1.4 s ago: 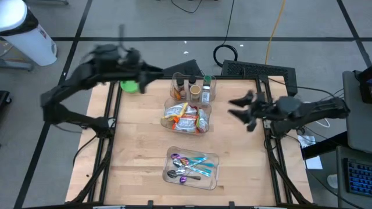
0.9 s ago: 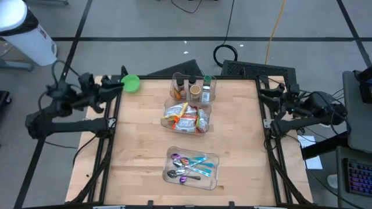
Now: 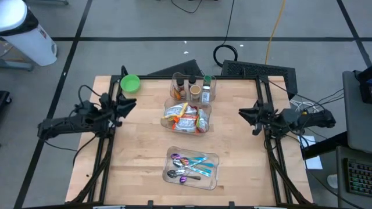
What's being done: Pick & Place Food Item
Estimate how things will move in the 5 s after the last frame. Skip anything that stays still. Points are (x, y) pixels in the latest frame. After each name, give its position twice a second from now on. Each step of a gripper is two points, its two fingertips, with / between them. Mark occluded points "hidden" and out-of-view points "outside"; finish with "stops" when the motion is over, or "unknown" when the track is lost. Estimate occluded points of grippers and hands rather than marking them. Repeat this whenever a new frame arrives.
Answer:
robot's left gripper: (138, 100)/(137, 104) (141, 103)/(140, 107) (144, 105)/(144, 109) (146, 108)/(147, 112) stops
robot's right gripper: (239, 112)/(239, 110) (235, 114)/(235, 114) stops

